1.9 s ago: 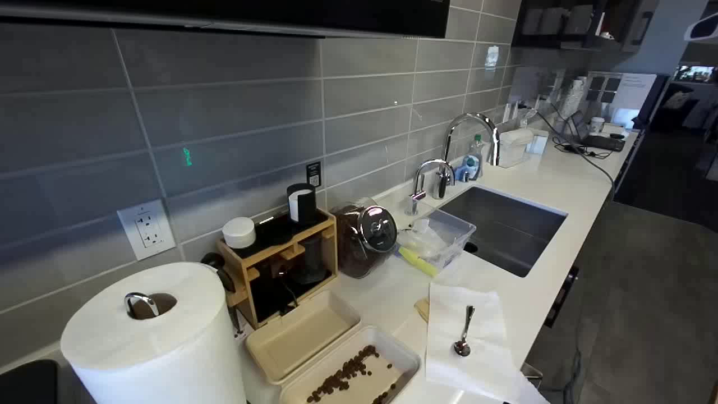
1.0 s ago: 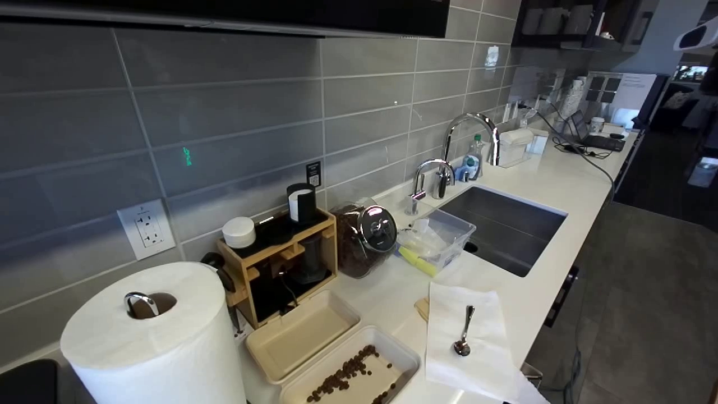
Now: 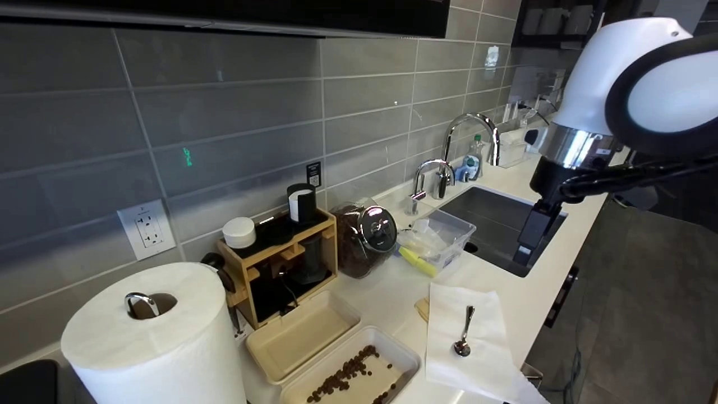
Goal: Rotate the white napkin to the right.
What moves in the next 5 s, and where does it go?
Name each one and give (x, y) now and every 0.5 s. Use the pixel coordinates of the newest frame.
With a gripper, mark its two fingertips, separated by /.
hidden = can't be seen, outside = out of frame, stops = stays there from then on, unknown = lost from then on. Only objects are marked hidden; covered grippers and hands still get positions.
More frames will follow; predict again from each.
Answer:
gripper: (533, 243)/(521, 262) (502, 263)/(491, 288) (498, 266)/(488, 290) (489, 266)/(479, 291) (458, 284)/(448, 307) (444, 295)/(436, 318) (444, 295)/(438, 320) (439, 302)/(435, 327) (440, 301)/(429, 324) (442, 304)/(421, 319) (436, 297)/(416, 311)

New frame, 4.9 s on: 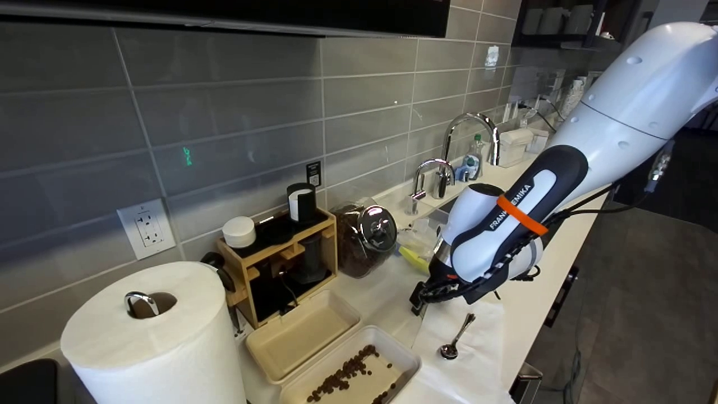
white napkin: (461, 341) (461, 341) (461, 341) (461, 341) (461, 342) (458, 342) (453, 341) (448, 339) (452, 336) (452, 334) (446, 334)
metal spoon: (457, 338) (457, 338) (457, 338) (457, 338) (456, 339) (454, 339) (448, 338) (439, 338) (443, 334) (443, 333) (438, 332)
gripper: (437, 299)/(416, 313) (443, 285)/(428, 305) (443, 298)/(432, 322) (444, 299)/(433, 323) (446, 308)/(436, 333) (446, 311)/(433, 335) (446, 319)/(426, 336) (452, 322)/(425, 329) (464, 325)/(433, 326) (466, 325)/(434, 325) (465, 328)/(431, 317)

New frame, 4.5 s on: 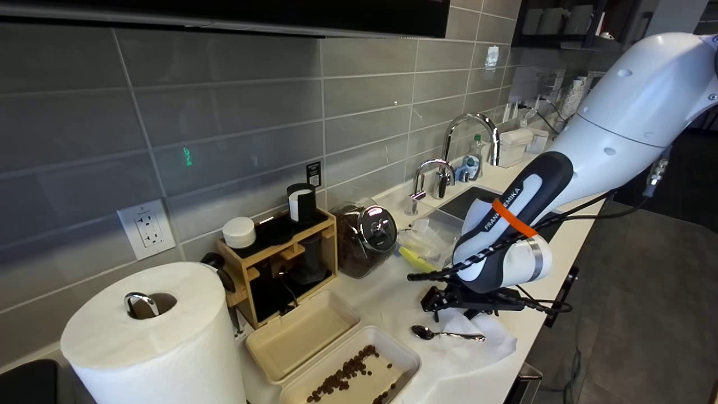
white napkin: (452, 334) (446, 333) (439, 333) stops
metal spoon: (443, 333) (438, 331) (432, 330) (426, 327) stops
gripper: (466, 324)/(434, 324) (465, 328)/(431, 317) (462, 337)/(430, 318) (458, 339)/(428, 315) (463, 324)/(431, 301) (459, 320)/(422, 305) (457, 317)/(418, 309) (454, 300)/(420, 303) (440, 306)/(414, 321) (437, 309)/(423, 334) (429, 315)/(421, 343)

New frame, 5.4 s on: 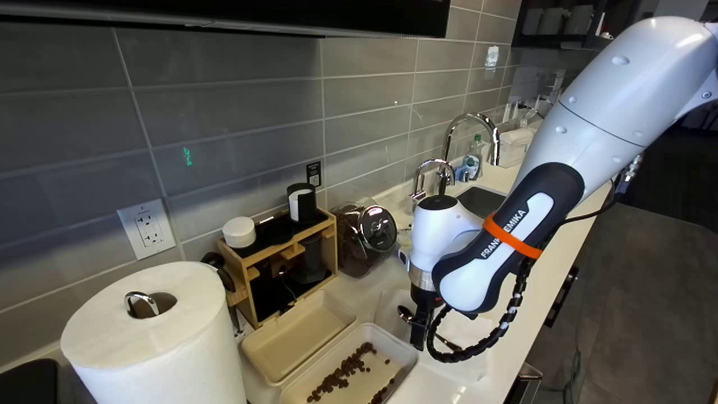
white napkin: (434, 333) (436, 332) (445, 329) (448, 327) (445, 328) (439, 331) stops
metal spoon: (425, 327) (427, 325) (438, 324) (440, 323) (439, 323) (432, 324) stops
gripper: (428, 319)/(419, 348) (430, 318)/(421, 346) (441, 317)/(432, 344) (445, 318)/(430, 343) (446, 315)/(426, 336) (434, 311)/(413, 332) (418, 306)/(396, 327) (424, 309)/(397, 328) (430, 309)/(401, 323) (447, 312)/(418, 322) (443, 313)/(415, 324)

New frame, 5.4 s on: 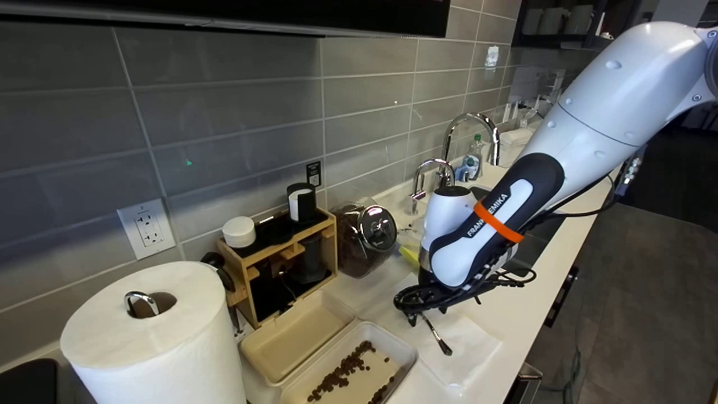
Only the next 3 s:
white napkin: (435, 330) (421, 324) (407, 319) (402, 315) stops
metal spoon: (429, 324) (414, 318) (400, 315) (395, 311) stops
gripper: (440, 312)/(413, 324) (427, 307)/(400, 319) (412, 304)/(386, 317) (407, 300)/(382, 313) (414, 297)/(388, 311) (450, 287)/(422, 304) (509, 246)/(482, 266)

